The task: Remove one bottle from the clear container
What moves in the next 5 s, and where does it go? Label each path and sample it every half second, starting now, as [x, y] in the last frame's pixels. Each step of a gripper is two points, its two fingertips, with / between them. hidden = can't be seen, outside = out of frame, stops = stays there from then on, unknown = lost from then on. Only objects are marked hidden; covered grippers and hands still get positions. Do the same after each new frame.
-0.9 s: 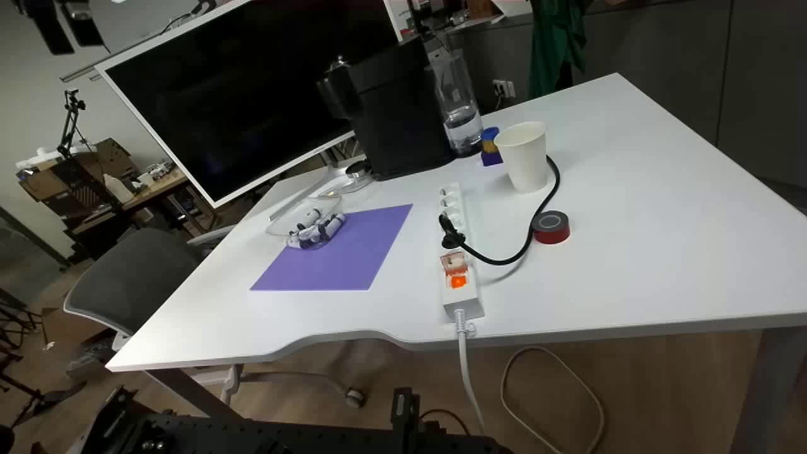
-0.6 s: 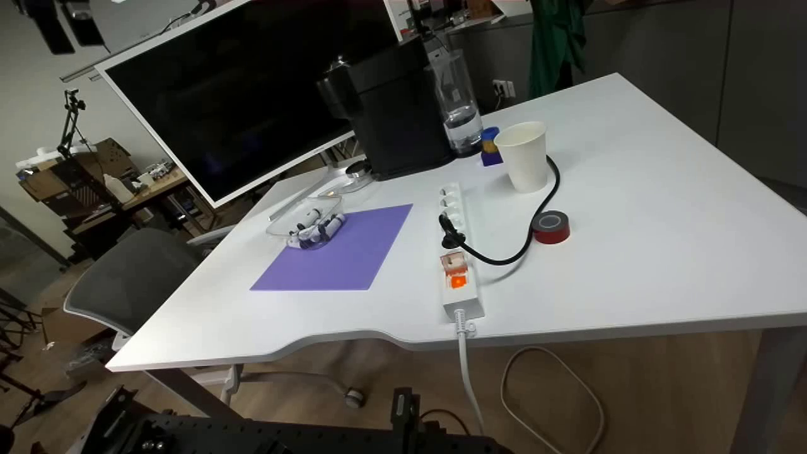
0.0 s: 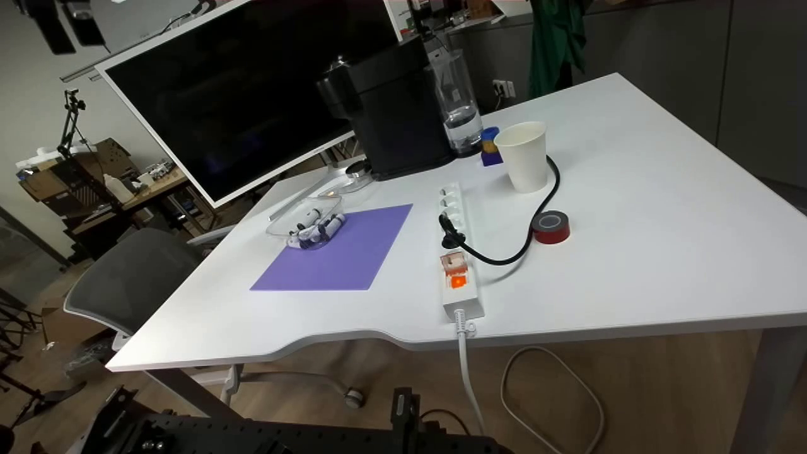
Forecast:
small white bottle with dark cap: [309, 219] [309, 219] [309, 219] [309, 219] [309, 219] [309, 219] [309, 219] [309, 219] [309, 219] [305, 217] [302, 197]
gripper: [96, 43]/[68, 51] [209, 45]/[182, 57] [278, 118]/[254, 129] [291, 148]/[266, 158] [302, 159]/[276, 169] [324, 184]/[296, 191] [322, 196]/[295, 199] [323, 205]/[296, 207] [321, 217]/[302, 218] [314, 215]/[307, 216] [307, 192]/[299, 193]

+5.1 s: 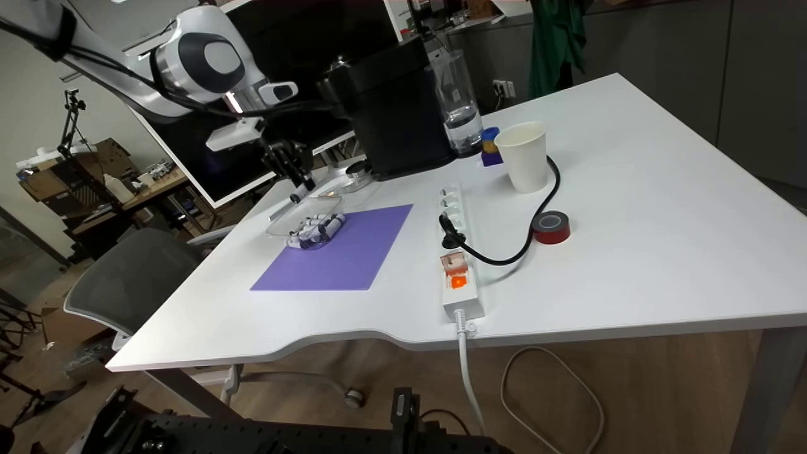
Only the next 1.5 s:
small white bottle with dark cap: [301, 192] [322, 211] [342, 230] [358, 245]
gripper: [313, 188]/[305, 189] [346, 208]/[338, 209] [358, 227]/[348, 227] [364, 227]/[342, 224]

